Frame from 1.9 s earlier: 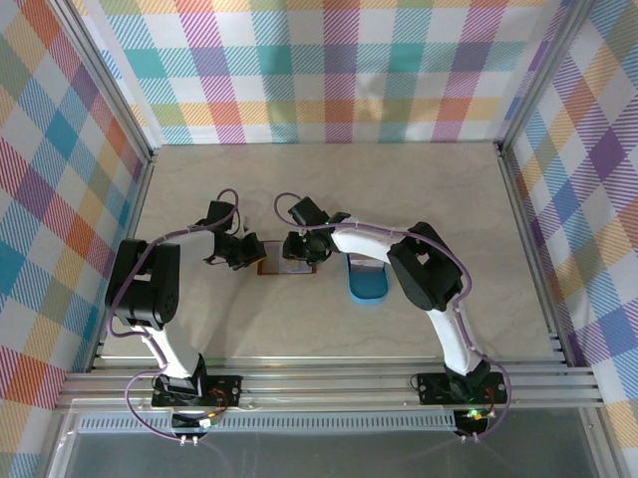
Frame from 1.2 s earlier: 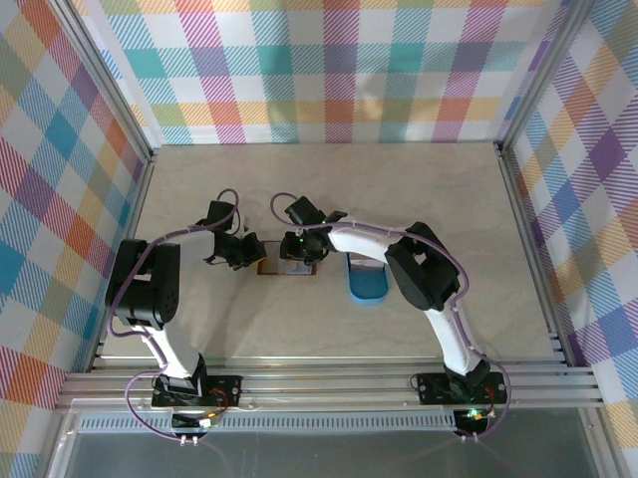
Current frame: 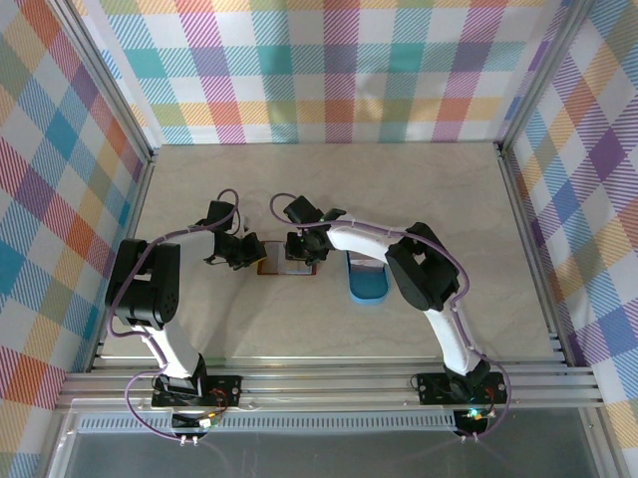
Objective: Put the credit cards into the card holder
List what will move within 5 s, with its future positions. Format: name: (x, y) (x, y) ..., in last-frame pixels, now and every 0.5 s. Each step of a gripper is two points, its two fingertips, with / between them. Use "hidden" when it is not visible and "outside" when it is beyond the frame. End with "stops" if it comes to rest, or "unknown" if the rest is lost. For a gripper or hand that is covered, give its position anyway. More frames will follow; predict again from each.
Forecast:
robot's right gripper: (292, 257)/(300, 257) (289, 256)/(294, 256) (285, 259)/(290, 259) (282, 260)/(287, 260) (281, 259)/(286, 259) (283, 258)/(290, 258) (300, 249)/(314, 249) (296, 249)/(312, 248) stops

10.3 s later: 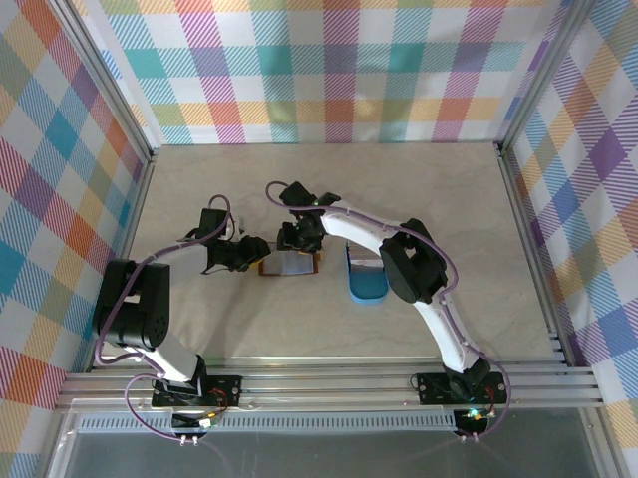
robot's left gripper: (261, 258)/(269, 253) (260, 259)/(268, 254) (256, 258)/(264, 252) (257, 258)/(265, 252) (258, 258)/(266, 253) (259, 258)/(267, 253) (259, 258)/(267, 253) (259, 259)/(267, 254) (258, 260)/(266, 254) (256, 258)/(263, 252) (268, 268)/(270, 266)
robot's right gripper: (284, 250)/(298, 251) (280, 252)/(293, 253) (272, 246)/(285, 248) (288, 246)/(305, 246) (288, 245)/(306, 244) (290, 249)/(308, 249) (289, 250)/(305, 249) (280, 254)/(292, 254) (278, 255)/(285, 255) stops

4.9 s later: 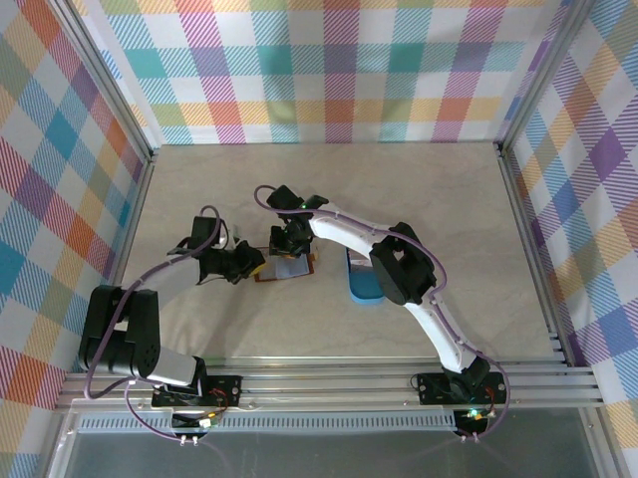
robot's left gripper: (264, 264)/(266, 263) (278, 263)/(279, 262) (277, 266)/(278, 265) (273, 272)/(274, 270) (272, 274)/(274, 272) (272, 274)/(273, 272) (271, 274)/(272, 272) (271, 274)/(272, 272) (266, 274)/(268, 272) (252, 269)/(255, 265) (250, 273)/(255, 269)
robot's right gripper: (276, 255)/(284, 256) (274, 254)/(283, 255) (274, 254)/(283, 254) (270, 255)/(281, 256) (275, 246)/(292, 247) (269, 249)/(285, 250) (269, 254)/(285, 255) (273, 252)/(290, 253) (262, 252)/(276, 252) (252, 259)/(265, 260) (261, 255)/(275, 255)

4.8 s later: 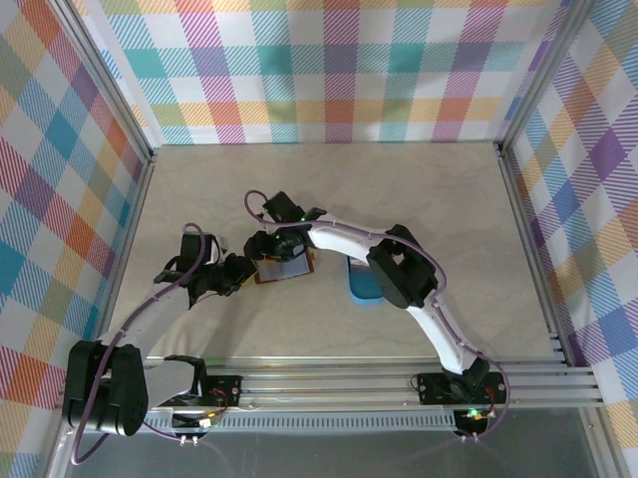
pale pink credit card: (367, 265) (367, 265) (367, 265) hidden hidden hidden hidden hidden (368, 284) stops
robot's left gripper: (251, 273)/(255, 270) (251, 253)/(260, 248) (286, 226)/(300, 238) (304, 245)/(312, 267) (305, 246)/(313, 269) (305, 247)/(313, 269) (306, 248)/(314, 270) stops
robot's right gripper: (250, 258)/(264, 258) (296, 223)/(310, 218) (362, 247)/(373, 228) (370, 271)/(372, 246) (367, 263)/(366, 238) (366, 266)/(363, 240) (368, 264)/(365, 240) (366, 256)/(365, 235) (365, 257)/(364, 236) (374, 279)/(366, 256) (373, 288)/(360, 270)

